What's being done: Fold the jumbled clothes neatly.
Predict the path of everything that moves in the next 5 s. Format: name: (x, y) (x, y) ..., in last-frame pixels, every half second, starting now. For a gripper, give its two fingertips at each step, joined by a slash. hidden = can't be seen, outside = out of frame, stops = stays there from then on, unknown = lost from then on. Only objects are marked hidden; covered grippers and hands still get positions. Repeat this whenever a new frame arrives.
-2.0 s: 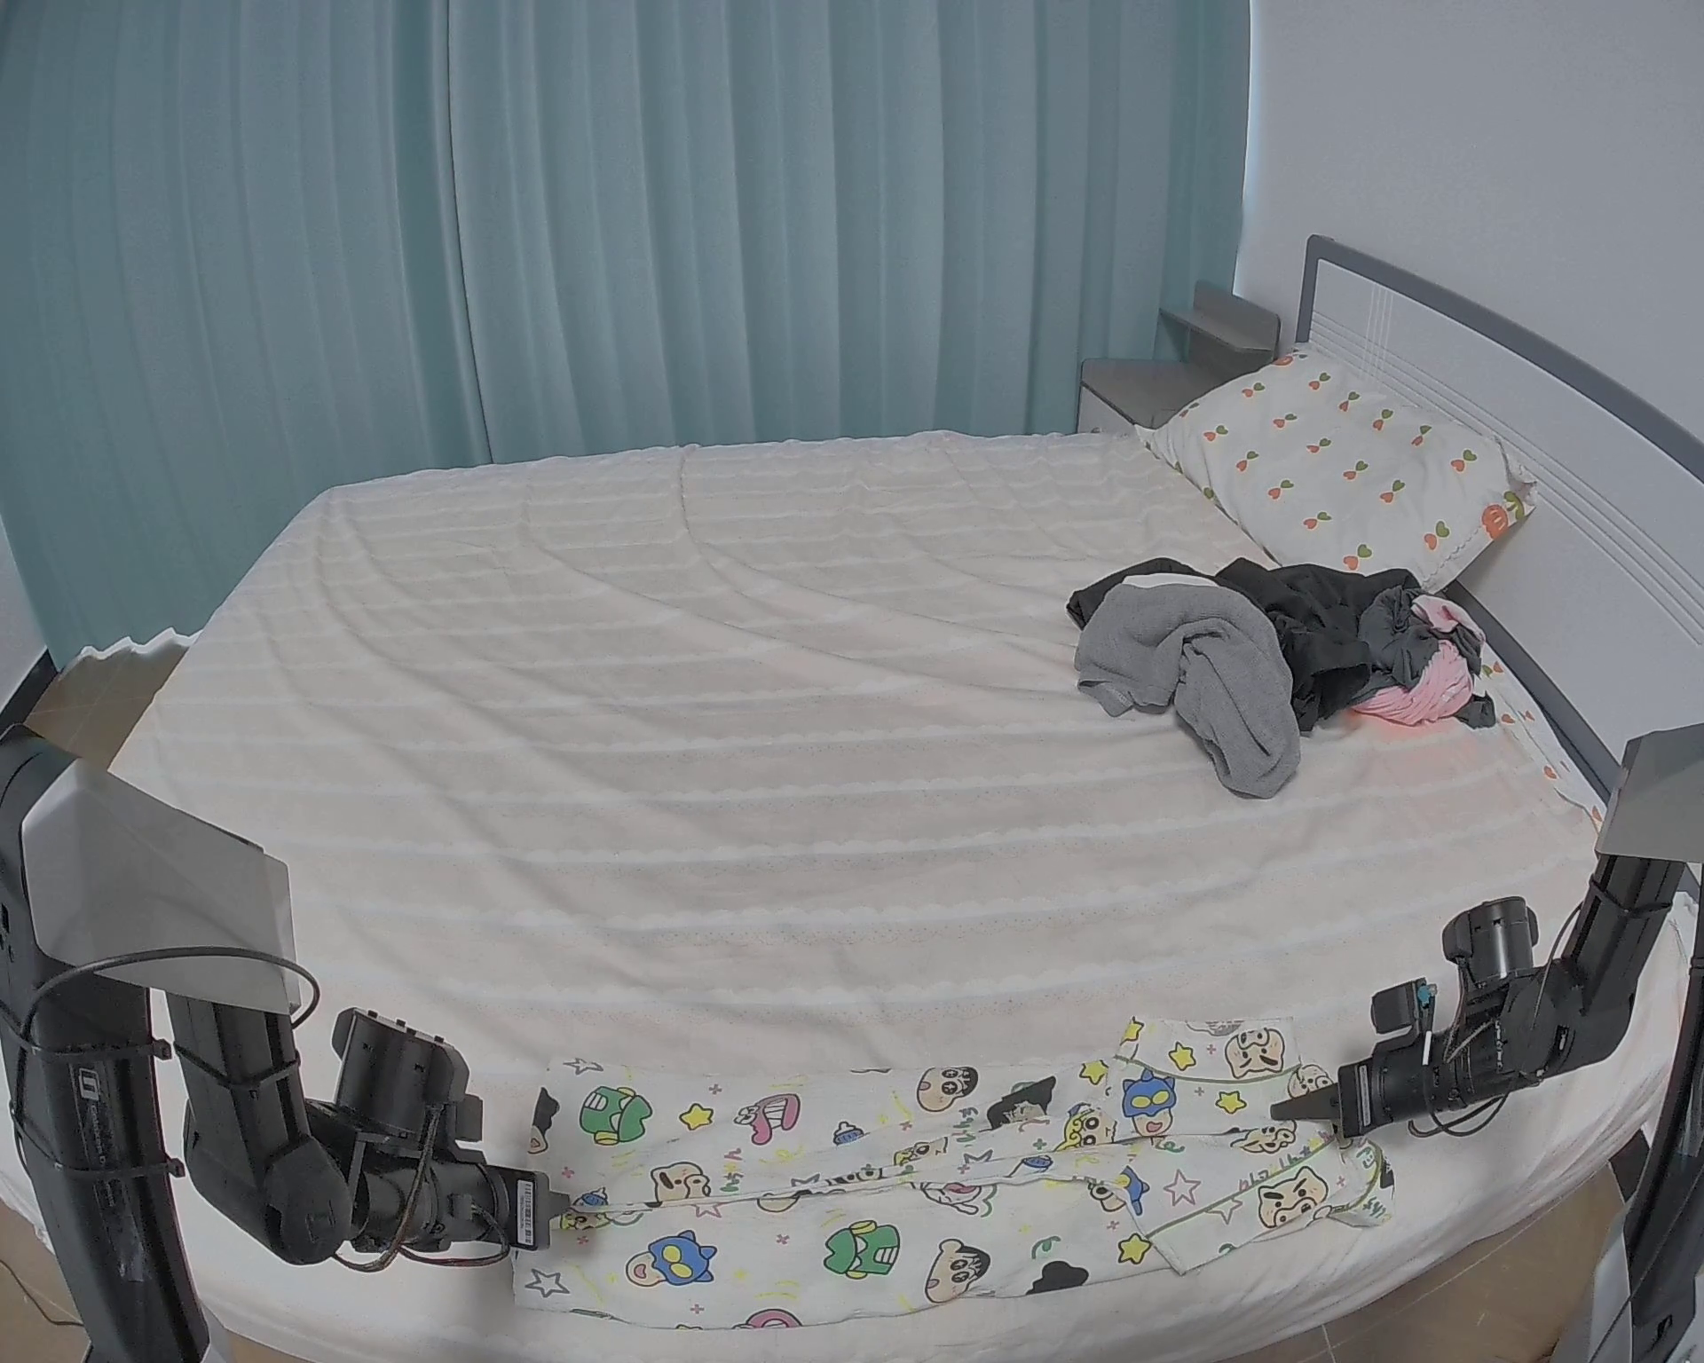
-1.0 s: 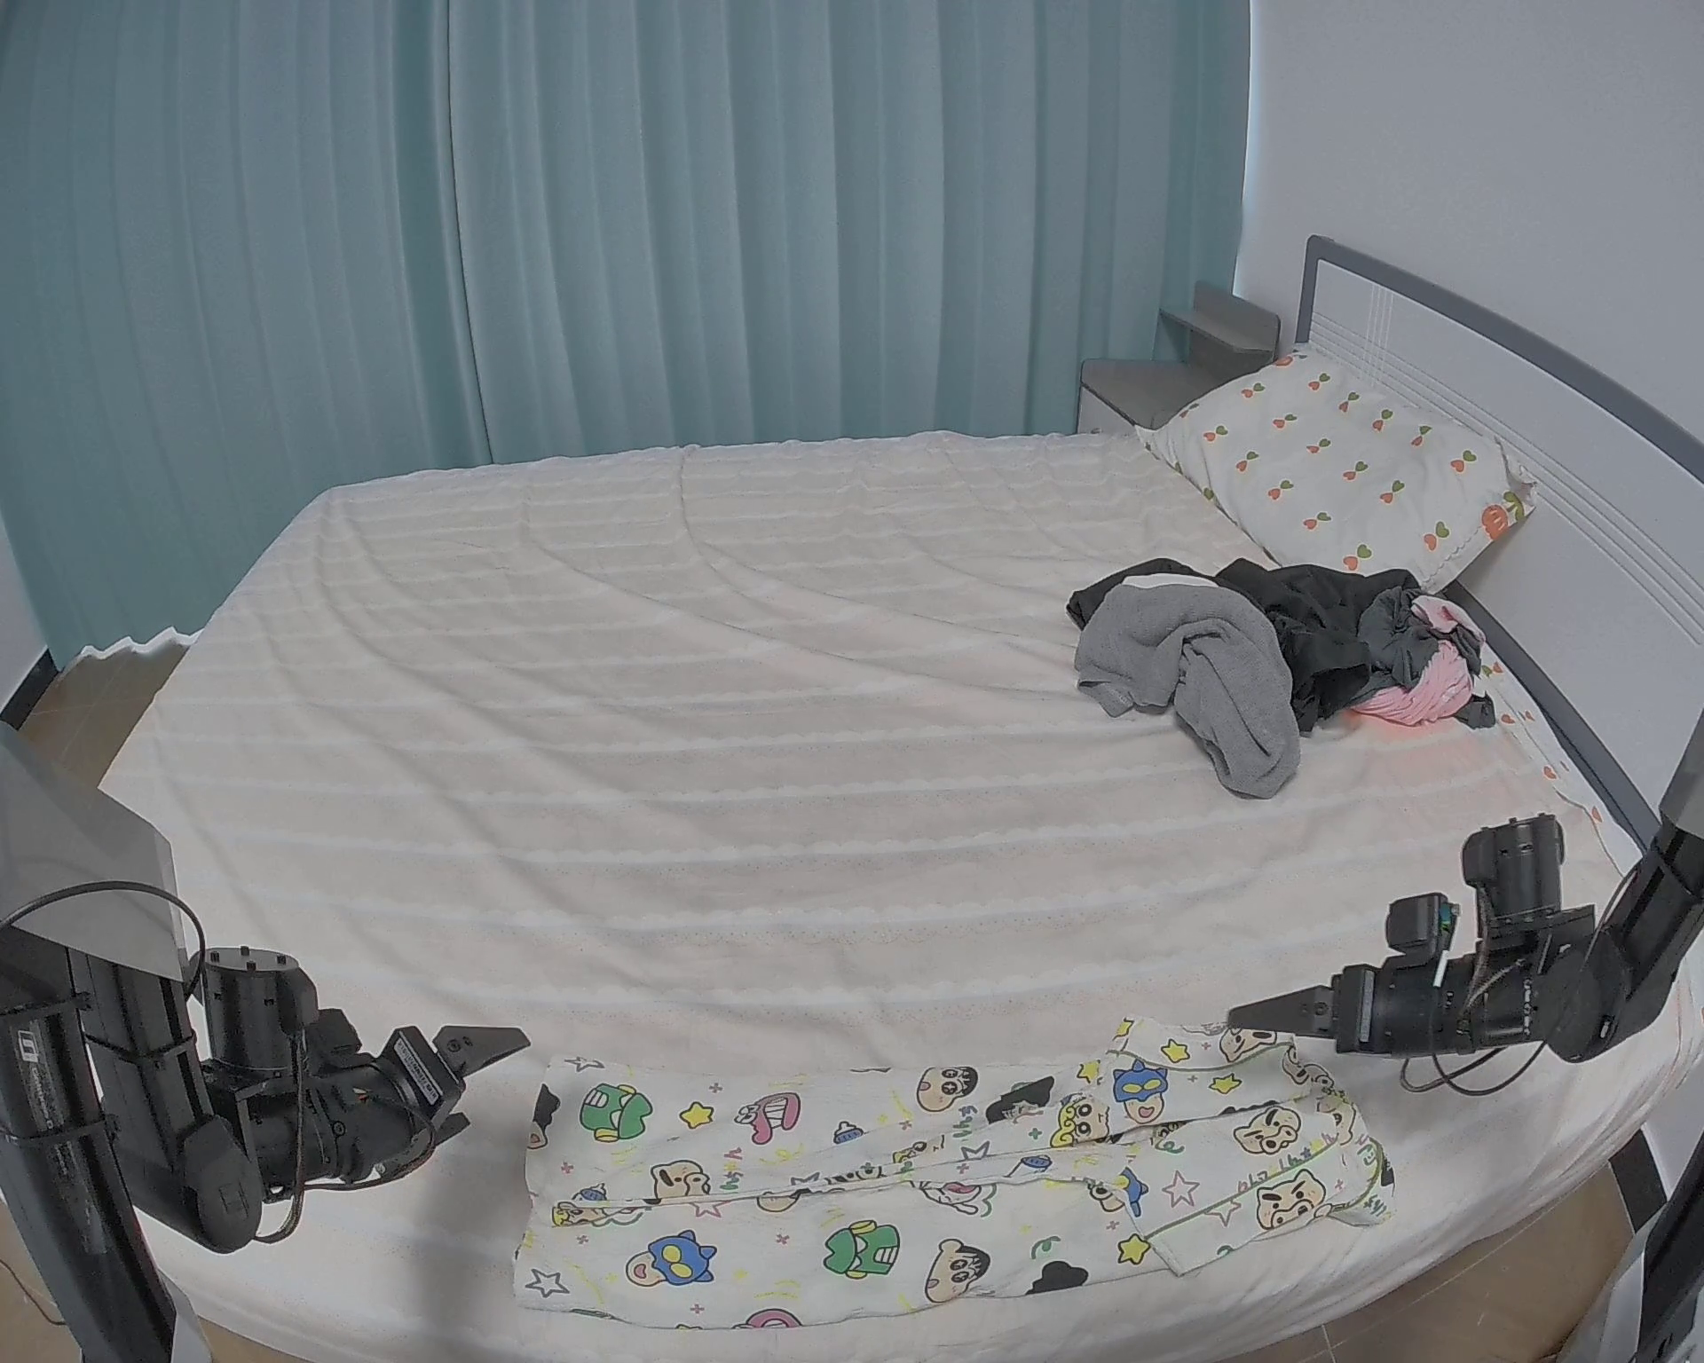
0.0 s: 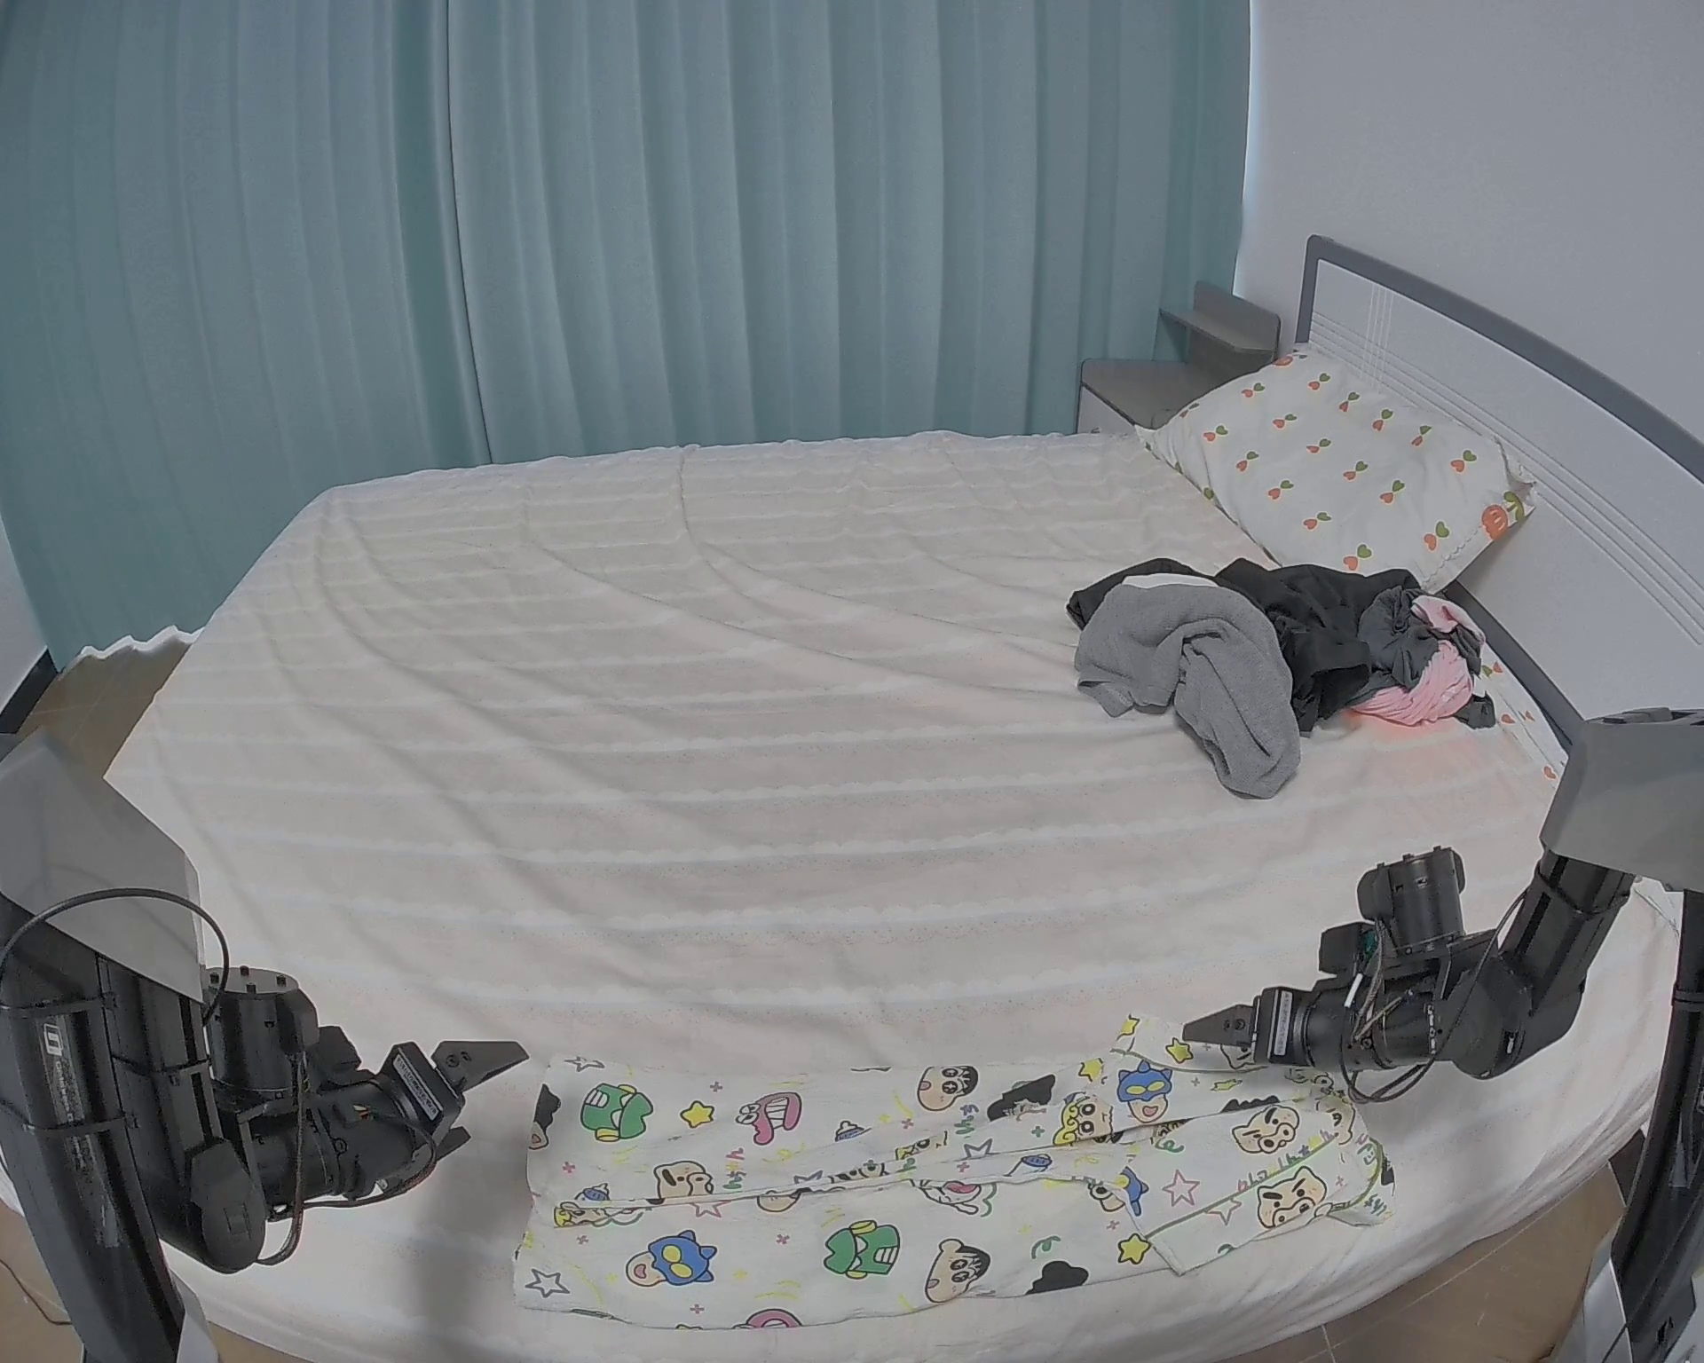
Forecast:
robot's left gripper: (465, 1133)/(521, 1056) (466, 1136)/(526, 1063) (468, 1140)/(529, 1069) (467, 1140)/(529, 1069) (467, 1140)/(529, 1069) (469, 1141)/(531, 1070) (469, 1141)/(531, 1070) (465, 1117)/(541, 1057) (533, 1101)/(625, 1060) (528, 1141)/(625, 1112) (578, 1151)/(586, 1149)
robot's right gripper: (1187, 1019)/(1275, 1032) (1128, 993)/(1217, 970) (1102, 1030)/(1156, 1012) (1107, 1024)/(1111, 1023) (1096, 1029)/(1106, 1025) (1084, 1046)/(1177, 1043) (1133, 1109)/(1230, 1108) (1201, 1067)/(1289, 1082) (1204, 1072)/(1283, 1092) (1196, 1090)/(1277, 1111) (1197, 1088)/(1277, 1108)

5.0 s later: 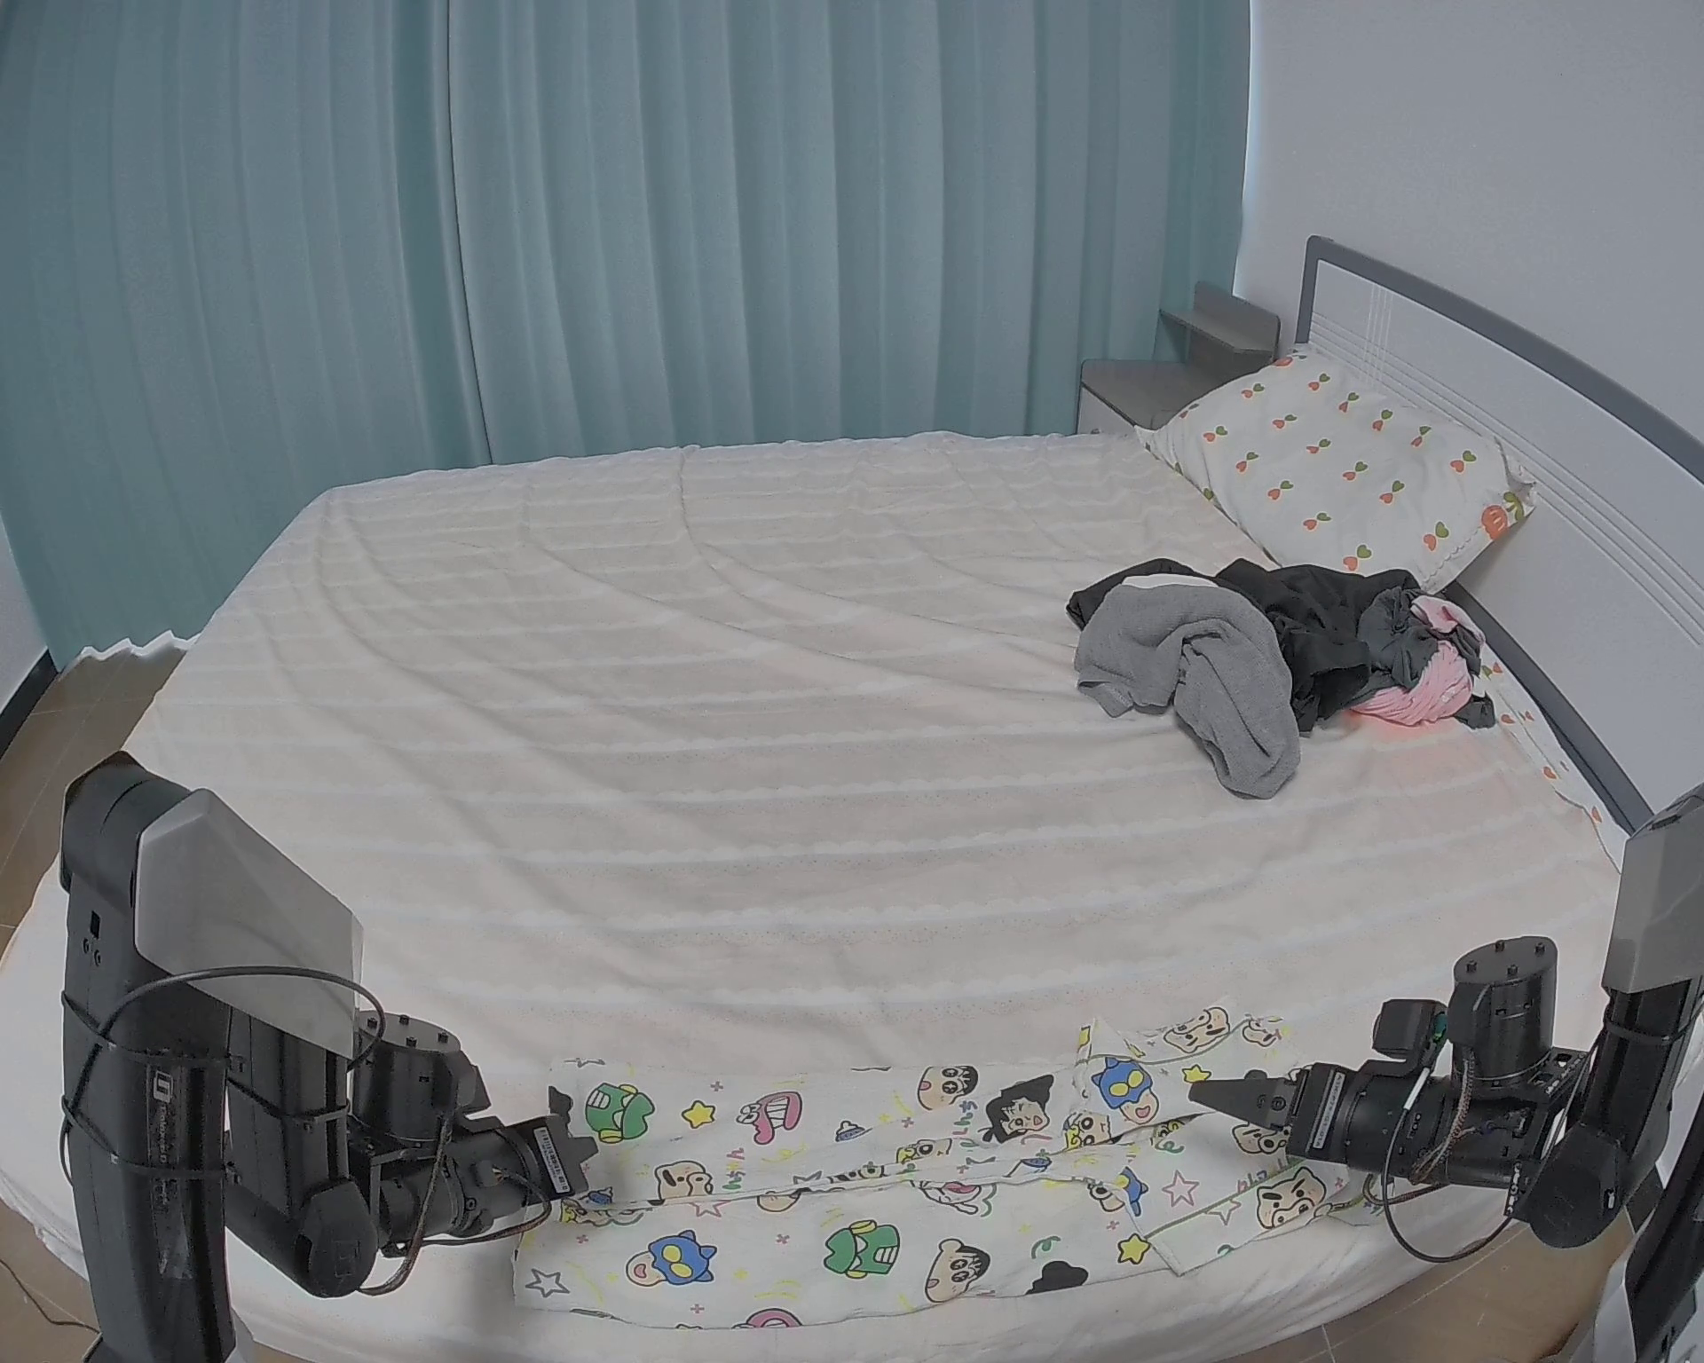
robot's left gripper: (578, 1151)/(586, 1149) (568, 1096)/(572, 1095) (564, 1066)/(569, 1065) (512, 1113)/(605, 1083) (521, 1154)/(617, 1139) (553, 1147)/(604, 1140) (556, 1136)/(561, 1135) (541, 1131)/(546, 1131) (526, 1085)/(531, 1084) (523, 1003)/(527, 1002) (527, 989)/(532, 989)

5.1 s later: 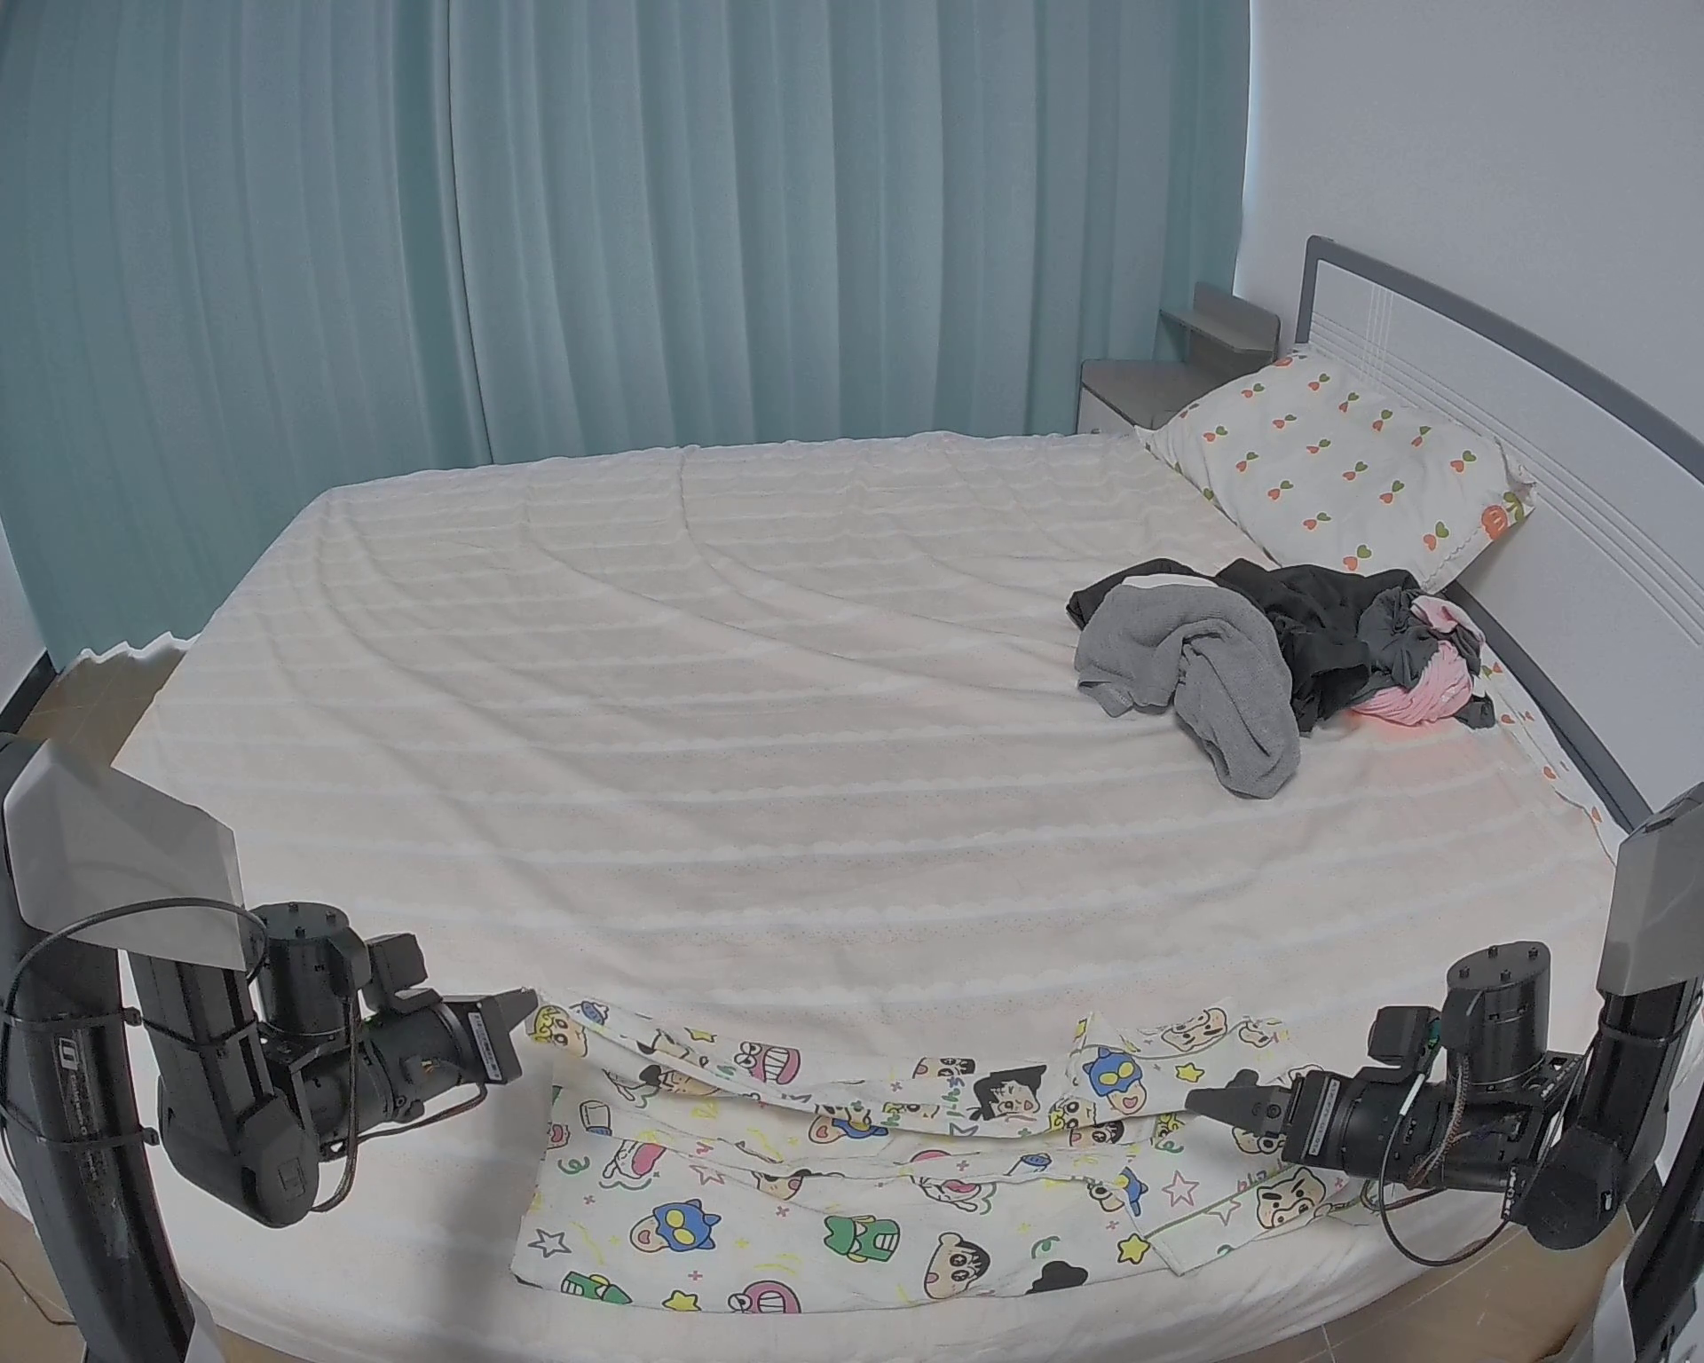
white cartoon-print garment: (934, 1158) (934, 1163) (934, 1163) (934, 1163) (935, 1164) (936, 1166) (937, 1168) (905, 1163) (820, 1154) (718, 1138) (714, 1122)
robot's left gripper: (524, 1009)/(529, 1009) (502, 1126)/(508, 1128) (508, 1168)/(526, 1173) (473, 1183)/(575, 1184) (504, 1141)/(611, 1125) (549, 1150)/(645, 1145) (591, 1155)/(598, 1154) (538, 1127)/(545, 1126) (422, 1071)/(428, 1069) (303, 1034)/(307, 1031) (372, 980)/(378, 977)
robot's right gripper: (1193, 1097)/(1274, 1116) (1193, 1098)/(1274, 1118) (1192, 1100)/(1274, 1120) (1215, 1080)/(1298, 1104) (1231, 1079)/(1310, 1101) (1268, 1060)/(1340, 1076) (1294, 1045)/(1359, 1058) stops

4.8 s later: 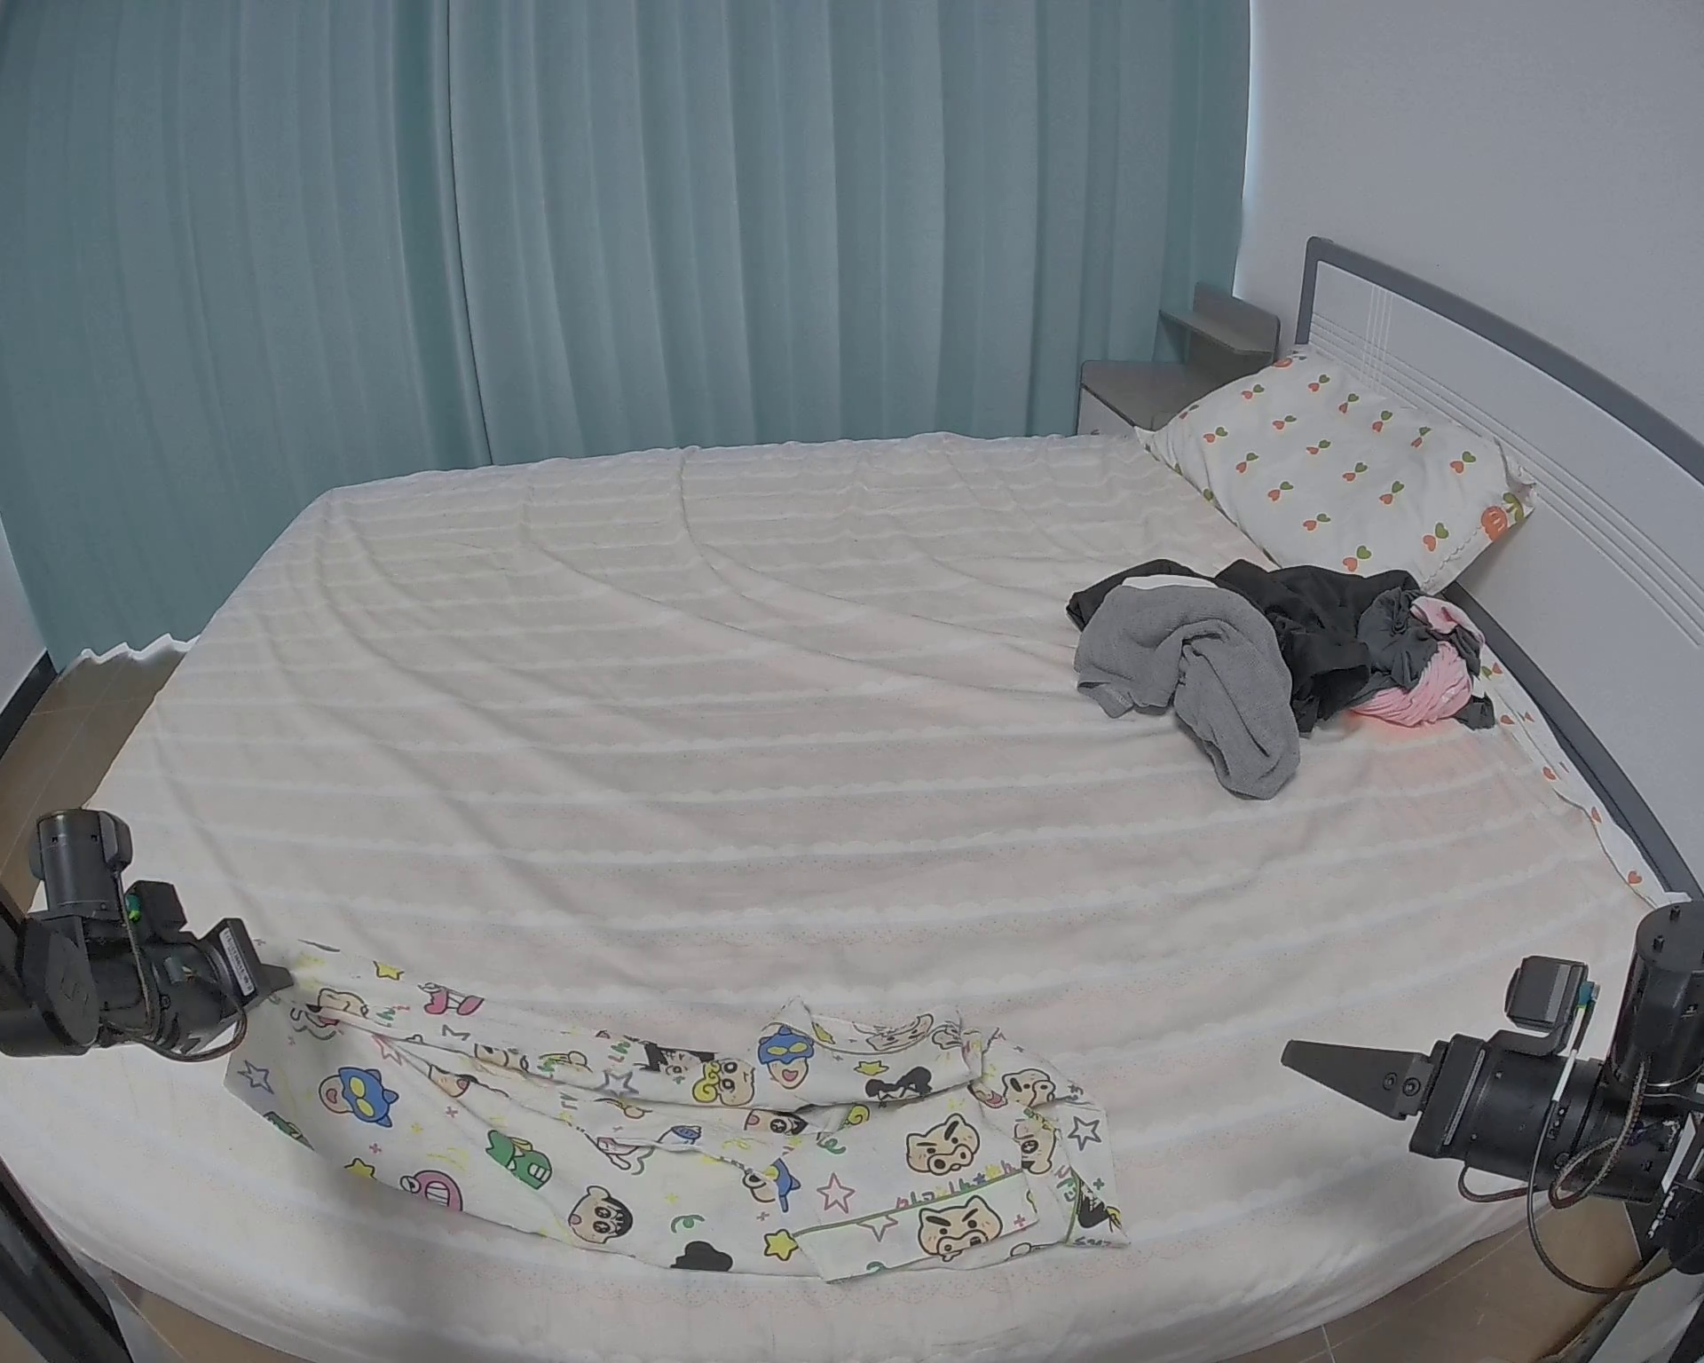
white cartoon-print garment: (684, 1123) (759, 1120) (834, 1116) (864, 1128) (879, 1139) (879, 1139) (877, 1110) (878, 1096) (962, 1096) (988, 1100) (994, 1105)
robot's left gripper: (298, 981)/(303, 977) (520, 986)/(528, 984) (831, 932)/(841, 929) (918, 966)/(927, 963) (892, 946)/(1040, 894) (698, 978)/(832, 913) (618, 1059)/(717, 970) (606, 1061)/(692, 963) (598, 1068)/(681, 969) (622, 1091)/(702, 998) (631, 1107)/(712, 1018)
robot's right gripper: (1292, 1050)/(1357, 1068) (1292, 1049)/(1358, 1068) (1290, 1053)/(1356, 1072) (1284, 1062)/(1352, 1079) (1279, 1066)/(1349, 1084) (1273, 1082)/(1345, 1098) (1241, 1121)/(1320, 1135) (1194, 1092)/(1278, 1107) (1090, 1087)/(1186, 1097) (1115, 1095)/(1206, 1105) (1098, 1114)/(1186, 1119)

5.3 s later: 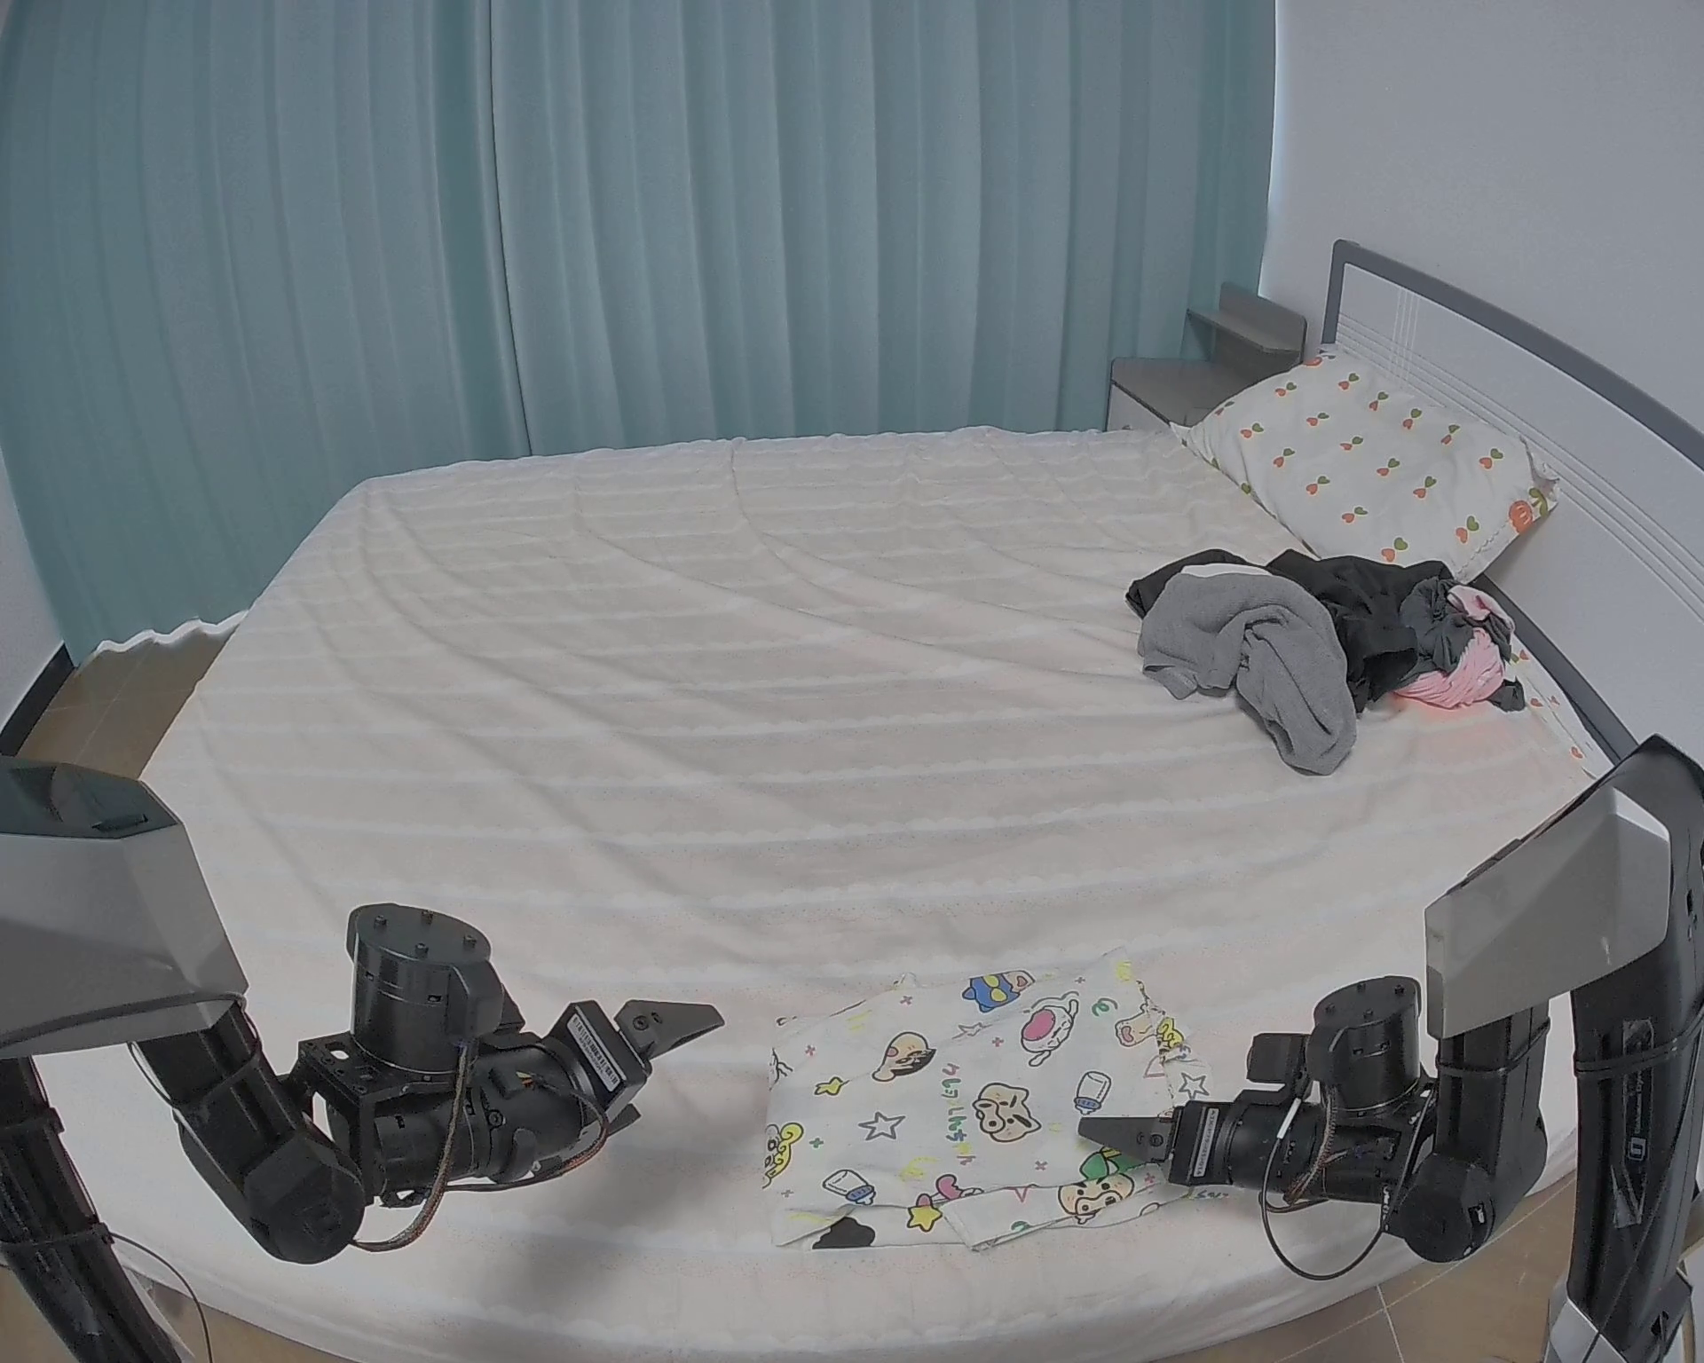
robot's right gripper: (1087, 1122)/(1172, 1125) (1149, 1153)/(1153, 1153) (1178, 1163)/(1183, 1163) (1203, 1173)/(1207, 1173) (1211, 1179)/(1216, 1178) (1169, 1178)/(1255, 1162) (1186, 1065)/(1278, 1058) (1112, 918)/(1198, 930) (1087, 952)/(1168, 966) (1114, 971)/(1122, 973) (1157, 956)/(1160, 957)

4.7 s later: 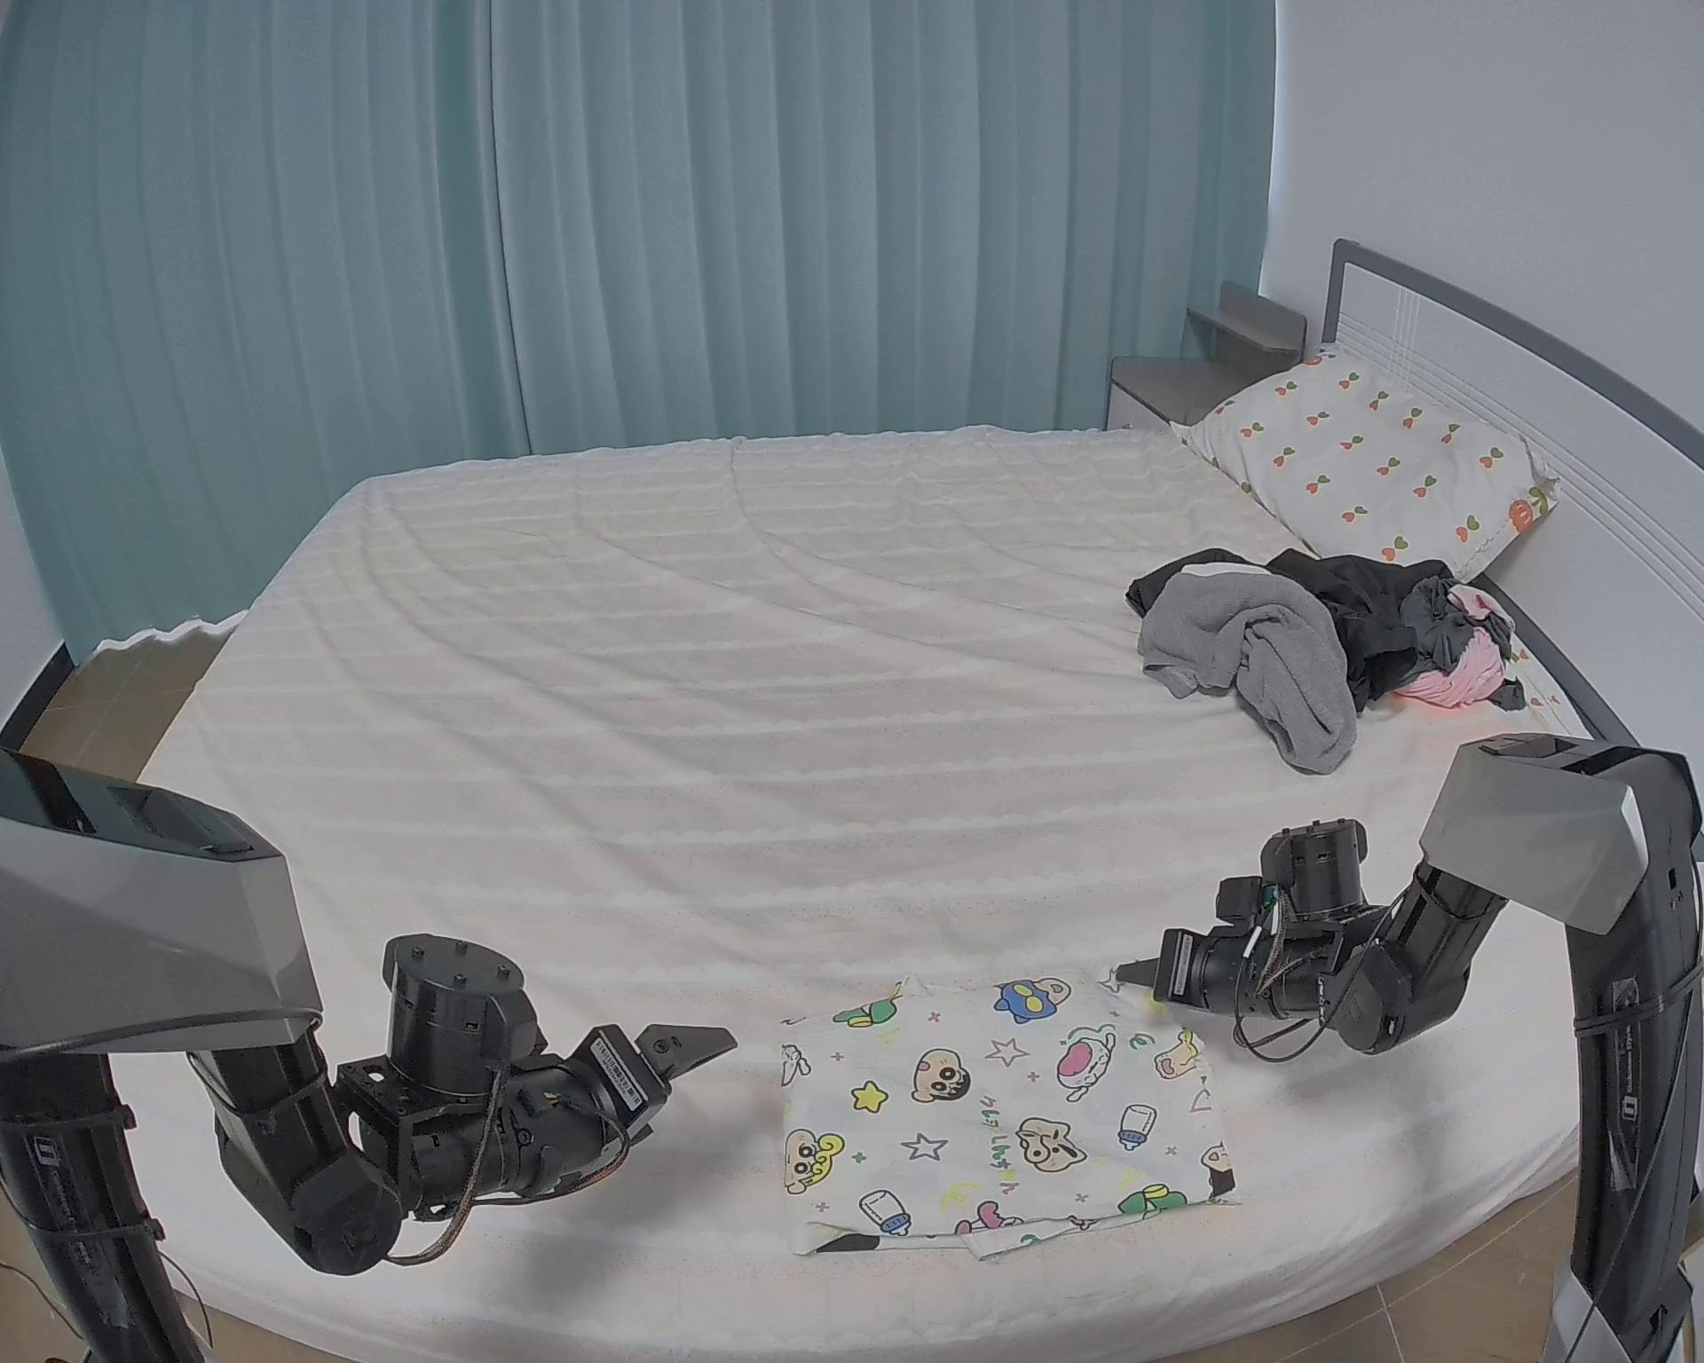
robot's left gripper: (645, 1125)/(726, 1044) (645, 1126)/(725, 1044) (645, 1127)/(726, 1045) (655, 1105)/(736, 1025) (725, 1078)/(836, 1047) (754, 1126)/(872, 1111) (792, 1109)/(911, 1093) (854, 1113)/(862, 1112) (856, 1118)/(864, 1117) (861, 1090)/(868, 1088) (862, 1076)/(869, 1074)
robot's right gripper: (1126, 967)/(1129, 968) (1169, 951)/(1173, 952) (1185, 938)/(1188, 939) (1153, 918)/(1218, 948) (1168, 1000)/(1240, 1016) (1132, 1032)/(1207, 1038) (1098, 1080)/(1158, 1079) (1112, 1077)/(1117, 1077) (1111, 1066)/(1117, 1066) (1117, 1052)/(1122, 1052) (1122, 1047)/(1128, 1047)

